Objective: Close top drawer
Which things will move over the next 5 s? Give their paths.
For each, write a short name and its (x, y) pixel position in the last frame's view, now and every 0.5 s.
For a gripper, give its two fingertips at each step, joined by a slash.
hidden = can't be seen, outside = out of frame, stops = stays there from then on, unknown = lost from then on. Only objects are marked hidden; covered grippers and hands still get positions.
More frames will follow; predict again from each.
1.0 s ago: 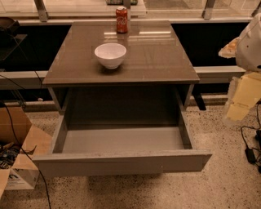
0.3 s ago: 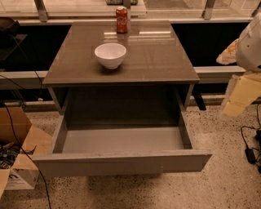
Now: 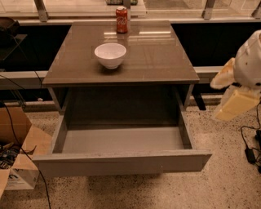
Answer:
grey top drawer: (122, 132) (122, 132) (122, 132) (122, 132) (122, 132) (122, 129) (122, 126) (122, 121) (122, 121) (122, 118) (121, 116)
robot gripper with yellow fingers: (212, 85)/(215, 118) (192, 127)/(193, 138) (166, 158)/(165, 166) (164, 162)/(164, 168) (161, 162)/(161, 167) (162, 160)/(162, 164) (162, 159)/(162, 164) (161, 154)/(161, 158) (160, 153)/(161, 157) (157, 145)/(157, 150) (153, 138)/(153, 142)

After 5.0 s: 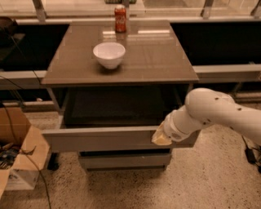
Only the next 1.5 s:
grey top drawer: (121, 116) (122, 110) (121, 107) (121, 104)
robot gripper with yellow fingers: (153, 138)/(153, 142) (154, 132)/(154, 137) (154, 125)/(153, 135) (154, 118)/(150, 134)

